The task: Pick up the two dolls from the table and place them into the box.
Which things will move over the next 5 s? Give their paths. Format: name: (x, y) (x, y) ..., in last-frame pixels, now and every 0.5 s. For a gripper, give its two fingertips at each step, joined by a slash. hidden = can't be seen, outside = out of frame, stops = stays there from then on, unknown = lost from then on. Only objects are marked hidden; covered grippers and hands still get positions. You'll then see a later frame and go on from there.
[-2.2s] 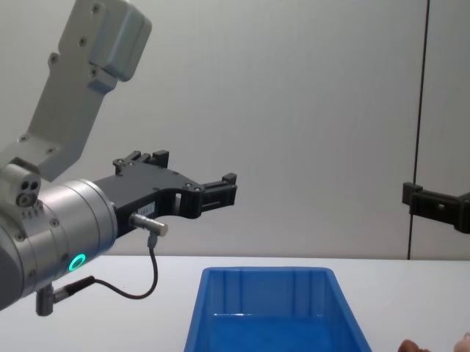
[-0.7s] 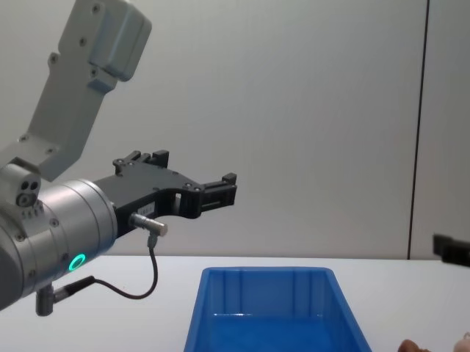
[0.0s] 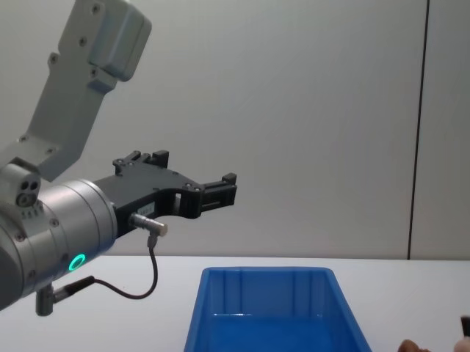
pink toy pig: (465, 348) (465, 348) (464, 346) (464, 344) (436, 324) (391, 293) (346, 262) (320, 271) (306, 306) (292, 341) (289, 348)
right gripper: (466, 326)/(469, 302) outside outside outside outside outside (325, 267)/(345, 254) (338, 275)/(366, 260) (360, 289)/(400, 270) (382, 303)/(435, 279) (393, 326)/(447, 306)

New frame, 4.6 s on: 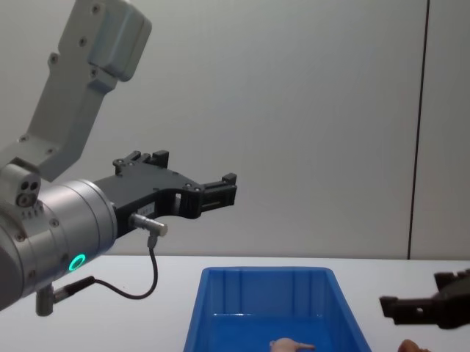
pink toy pig: (289, 348) (289, 348) (289, 348) (289, 348) (289, 348) (288, 348) (287, 348) (272, 347) (251, 345) stops
brown toy animal: (413, 349) (413, 349) (413, 349) (412, 349) (399, 346) (370, 338) (340, 331) (317, 336) (308, 349) stops
left gripper: (162, 157)/(231, 181) (162, 157)/(231, 181) (162, 157)/(231, 181) (162, 157)/(231, 181) (162, 157)/(231, 181) (162, 157)/(231, 181) (162, 157)/(231, 181) (162, 157)/(231, 181) (162, 157)/(231, 181) (158, 158)/(226, 183) (133, 170)/(202, 197)
right gripper: (386, 306)/(441, 281) (395, 331)/(449, 313) (405, 351)/(454, 340) (416, 351)/(450, 347) (407, 339)/(434, 336) (369, 305)/(399, 296) (331, 272)/(363, 257) (305, 260)/(346, 236) (323, 267)/(375, 237) (369, 256)/(422, 230) (391, 252)/(444, 227)

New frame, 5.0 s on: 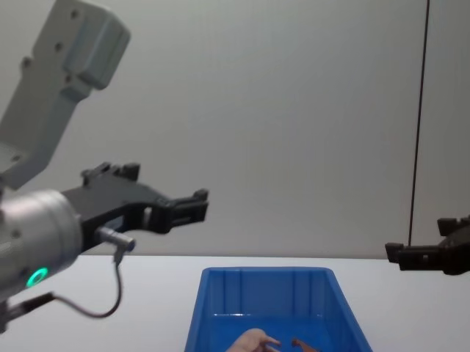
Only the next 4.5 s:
round blue toy: hidden hidden hidden hidden hidden hidden hidden (176, 263) (217, 266) (222, 337)
left gripper: (133, 170)/(202, 197) (86, 231)/(156, 258) (70, 300)/(136, 332) (67, 329)/(128, 343) (67, 351)/(121, 351) (82, 351)/(117, 351) (110, 322)/(136, 329) (163, 256)/(193, 273) (204, 212)/(244, 234) (211, 191)/(269, 222)

